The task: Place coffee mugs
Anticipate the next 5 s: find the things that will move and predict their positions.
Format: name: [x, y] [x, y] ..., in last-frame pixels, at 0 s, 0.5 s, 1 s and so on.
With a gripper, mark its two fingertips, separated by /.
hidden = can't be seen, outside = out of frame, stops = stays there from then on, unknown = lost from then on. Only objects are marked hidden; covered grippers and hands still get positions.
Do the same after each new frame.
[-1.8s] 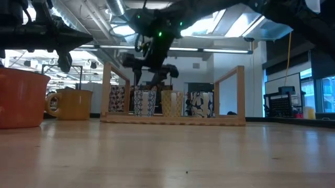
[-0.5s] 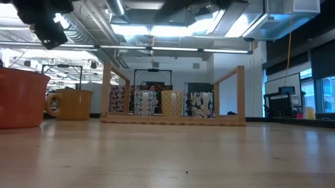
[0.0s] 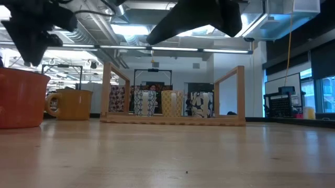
orange-red mug: [18, 98] [18, 98] [18, 98] [37, 77] [57, 55] [109, 29] [134, 68] [132, 89] [130, 98] [130, 100] [132, 101]
robot's left gripper: [36, 66]/[29, 62] [39, 81]/[29, 79] [35, 92]/[26, 91] [32, 90]/[30, 90] [73, 50]/[73, 50] [117, 30]/[117, 30] [136, 60]/[136, 60] [137, 82]/[137, 82] [134, 91]/[134, 91] [139, 92]/[137, 92] [139, 90]/[137, 90]
robot's right gripper: [118, 7]/[149, 41] outside/[151, 32] outside/[152, 33] [124, 0]/[153, 33] outside/[184, 16] [189, 25]/[203, 32] [220, 46]/[230, 45] [235, 77]/[245, 75] [233, 79]/[243, 77] stops

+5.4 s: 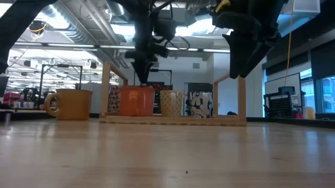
tall yellow mug with white handle: hidden hidden hidden hidden hidden hidden hidden [1, 10] [87, 12] [148, 32] [163, 68]
robot's left gripper: [145, 82]/[143, 83] [150, 50]/[150, 48] outside outside outside outside outside outside outside [148, 34]/[148, 34] [165, 71]/[165, 71]
robot's right gripper: [232, 79]/[242, 77] [230, 78]/[240, 77] [194, 61]/[204, 67] outside/[150, 17] outside outside/[158, 11] outside/[161, 12] outside outside/[245, 11] [276, 60]/[285, 73] [273, 79]/[287, 94]

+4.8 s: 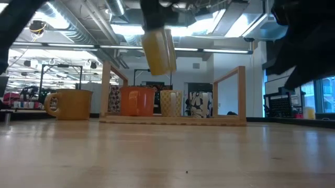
tall yellow mug with white handle: [159, 51] [167, 86] [169, 93] [170, 97] [171, 99] stops
robot's left gripper: [159, 54]/[159, 54] [166, 86]/[166, 86] [174, 91]/[174, 91] [168, 97]/[169, 97] [171, 98]/[171, 98] [171, 89]/[172, 90] [167, 56]/[168, 55] [126, 41]/[128, 39] [88, 66]/[89, 64] [79, 85]/[79, 85] [73, 98]/[73, 99]

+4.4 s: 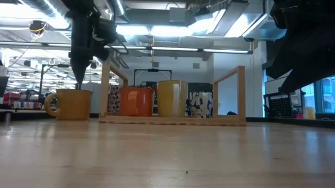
mustard mug with dark rim: [70, 104] [67, 100] [64, 96] [56, 82] [41, 55] [54, 56] [115, 86] [146, 97] [147, 100] stops
robot's left gripper: [80, 84]/[81, 84] [74, 98]/[74, 98] [73, 99]/[73, 99] [60, 72]/[60, 72] [47, 41]/[47, 40] [59, 37]/[59, 36] [132, 75]/[132, 75] [155, 81]/[158, 79] [156, 58]/[156, 50] [115, 33]/[109, 27] [116, 85]/[111, 83]
robot's right gripper: [271, 77]/[282, 91] [270, 76]/[281, 91] [269, 75]/[280, 90] [269, 75]/[280, 89] [273, 77]/[282, 91] [274, 77]/[283, 91] [274, 77]/[283, 91] [276, 78]/[284, 92] [274, 74]/[283, 90] [193, 39]/[207, 67] [176, 77]/[192, 96]

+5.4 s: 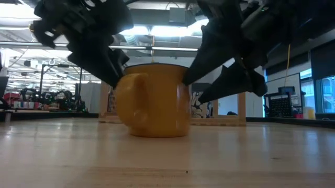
mustard mug with dark rim: [154, 100] [167, 100] [167, 101] [166, 101] [165, 101] [162, 100] [161, 100] [161, 100] [161, 100] [167, 97] [196, 87]
robot's left gripper: [126, 89]/[120, 87] [131, 75]/[124, 68] [87, 54]/[80, 41] [53, 62]/[40, 51] [49, 63]/[33, 53] [51, 63]/[34, 55] [51, 64]/[33, 55] [52, 65]/[36, 57] [53, 65]/[38, 57] [53, 65]/[37, 57] [21, 54]/outside
robot's right gripper: [182, 85]/[197, 100] [216, 84]/[228, 92] outside/[243, 34] [161, 42]/[184, 61] [164, 75]/[189, 86] [181, 78]/[204, 83] [207, 74]/[224, 75] [211, 83]/[221, 90] [190, 107]/[197, 108] [189, 109]/[192, 110] [225, 85]/[229, 87]

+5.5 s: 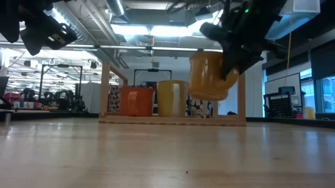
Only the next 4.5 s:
mustard mug with dark rim: [213, 76] [207, 86] [208, 102] stops
robot's left gripper: [33, 53]/[15, 42] [33, 54]/[14, 43] [36, 54]/[17, 44] [36, 53]/[18, 43] [37, 53]/[18, 43] [32, 38]/[10, 25] outside [97, 13]/[91, 3] outside [83, 0]/outside
robot's right gripper: [221, 77]/[226, 78] [214, 87]/[218, 88] [214, 102]/[219, 103] [212, 108]/[217, 108] [208, 108]/[224, 109] [193, 70]/[208, 71] [208, 45]/[210, 49] [245, 47]/[245, 48] [270, 27]/[269, 27] [278, 27]/[277, 28]

